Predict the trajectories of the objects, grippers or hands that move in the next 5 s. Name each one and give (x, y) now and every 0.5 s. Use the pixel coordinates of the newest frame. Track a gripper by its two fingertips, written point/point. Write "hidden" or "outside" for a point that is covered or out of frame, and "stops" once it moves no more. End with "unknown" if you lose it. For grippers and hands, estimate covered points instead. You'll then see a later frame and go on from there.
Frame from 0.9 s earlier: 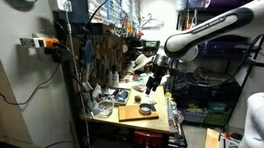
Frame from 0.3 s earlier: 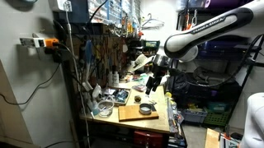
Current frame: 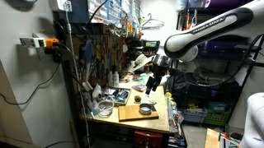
gripper: (153, 91)/(148, 94) (159, 79)/(156, 84) (161, 64)/(159, 71) (158, 62)/(158, 69) (157, 61)/(158, 68) (155, 63)/(156, 70) (153, 69)/(157, 74) (149, 72)/(154, 77) (149, 75)/(153, 79) (151, 77)/(152, 78) (152, 76)/(152, 76)

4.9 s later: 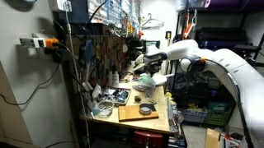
clear plastic bag with contents: (145, 86) (148, 84) (148, 80) (146, 76) (144, 77) (146, 82) (148, 86) (150, 85) stops
gripper: (152, 77)/(152, 77) (153, 74)/(153, 74) (151, 71)/(151, 71) (146, 69)/(146, 69) (144, 70)/(144, 70) (145, 77)/(145, 77) (152, 84)/(152, 84) (155, 82)/(154, 83) (157, 76)/(157, 78) (159, 75)/(162, 76) (155, 69)/(158, 71)

